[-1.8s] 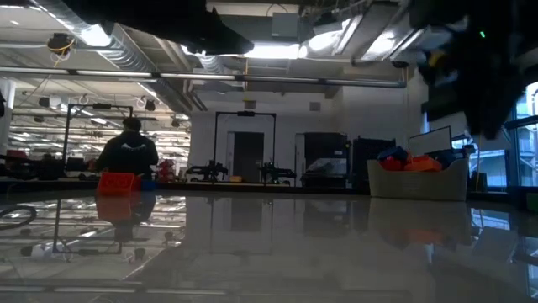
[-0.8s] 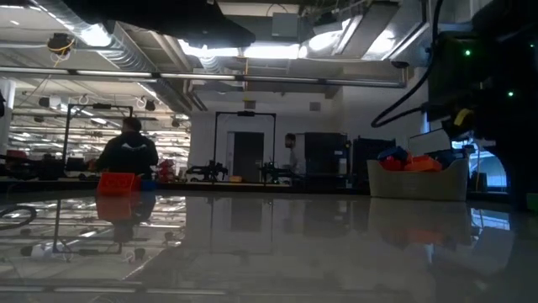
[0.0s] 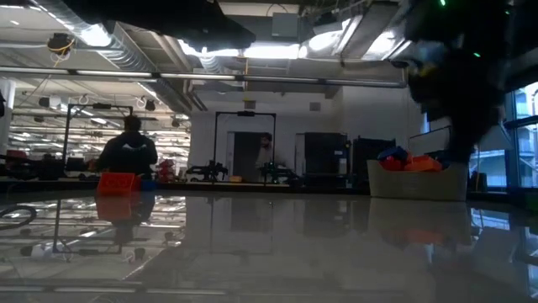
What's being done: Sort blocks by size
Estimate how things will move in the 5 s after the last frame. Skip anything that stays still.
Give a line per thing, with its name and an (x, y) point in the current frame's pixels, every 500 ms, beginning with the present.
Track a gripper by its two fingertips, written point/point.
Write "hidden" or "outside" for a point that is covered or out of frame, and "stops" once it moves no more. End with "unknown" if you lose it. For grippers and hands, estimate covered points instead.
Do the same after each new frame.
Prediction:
dark blue block: (457, 155) (341, 56) (314, 11) (300, 10) (294, 9) (286, 8) (278, 8) (266, 6) (253, 2) (197, 15) hidden
robot's left gripper: (250, 43)/(255, 39) (262, 16)/(259, 12) outside/(279, 5) outside/(285, 1) outside outside outside outside outside (216, 23)/(202, 14) outside
robot's right gripper: (462, 160)/(465, 163) (336, 60)/(336, 69) outside/(301, 10) outside/(286, 10) outside/(284, 6) outside/(261, 4) outside/(260, 11) outside/(277, 0) (350, 18)/(342, 40) (376, 76)/(365, 90) (379, 87)/(370, 101)

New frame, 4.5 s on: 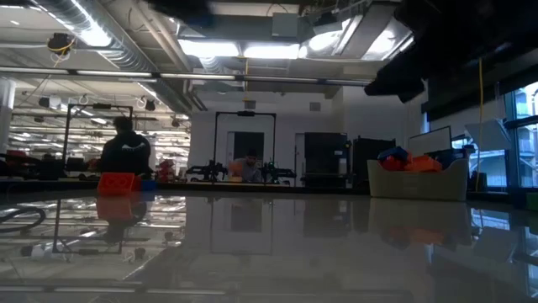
small blue block: (148, 185) (148, 185) (148, 185) (148, 185) (148, 185) (148, 185) (148, 185) (148, 185) (148, 185) (156, 186) (164, 187)
robot's left gripper: (216, 23)/(202, 14) outside outside outside (70, 42)/(65, 12) (161, 86)/(173, 82) (161, 131)/(175, 136) (160, 160)/(174, 168) (149, 175)/(162, 184) (150, 184)/(164, 191) (163, 185)/(175, 190)
robot's right gripper: (376, 76)/(365, 90) (379, 87)/(370, 101) (377, 82)/(367, 96) (377, 83)/(367, 97) (377, 83)/(367, 97) (378, 85)/(368, 99) (373, 114)/(365, 122) stops

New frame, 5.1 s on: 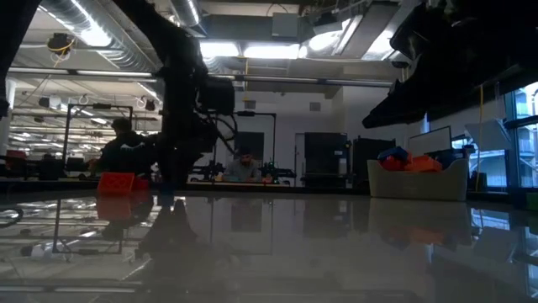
small blue block: (166, 188) (173, 189) (174, 189) (174, 189) (174, 189) (137, 161) (76, 113) (15, 65) hidden hidden hidden
robot's left gripper: (169, 185)/(179, 191) (178, 185)/(182, 191) (188, 157)/(185, 161) (183, 177)/(175, 181) (180, 192)/(173, 198) (181, 192)/(178, 195) (169, 113)/(165, 107) (20, 78)/(7, 61) outside outside outside

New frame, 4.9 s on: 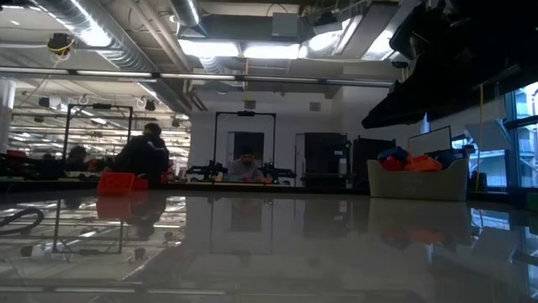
robot's left gripper: outside outside (119, 108)/(129, 106) (156, 119)/(169, 122) (145, 147)/(158, 154) (134, 161)/(146, 171) (134, 166)/(146, 174) (132, 170)/(145, 177) (130, 183)/(142, 190) (135, 187)/(140, 189) (145, 167)/(149, 169)

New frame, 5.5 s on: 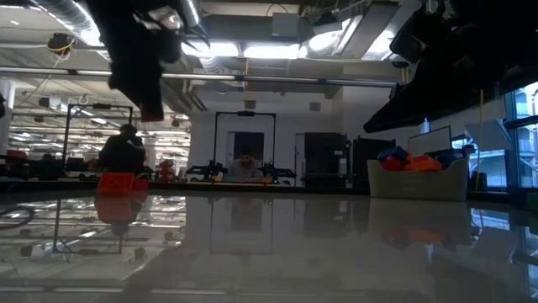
robot's left gripper: (158, 120)/(161, 119) (51, 73)/(45, 61) outside outside outside (64, 58)/(60, 24) (169, 76)/(177, 65) (183, 112)/(195, 112) (157, 146)/(168, 153) (153, 162)/(163, 168) (142, 168)/(154, 173)

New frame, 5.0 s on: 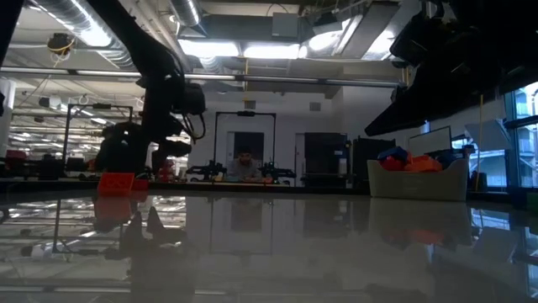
small red block: (140, 184) (140, 184) (148, 184) (177, 187) (180, 190) (181, 192) (185, 192) (177, 192) (134, 190) (119, 190) (116, 190)
robot's left gripper: (142, 168)/(154, 173) (135, 182)/(146, 188) (151, 183)/(160, 188) (176, 187)/(183, 192) (178, 191)/(183, 196) (178, 191)/(174, 199) (201, 156)/(194, 161) (198, 178)/(188, 186) (195, 195)/(187, 201) (170, 169)/(162, 172) (126, 172)/(108, 178)

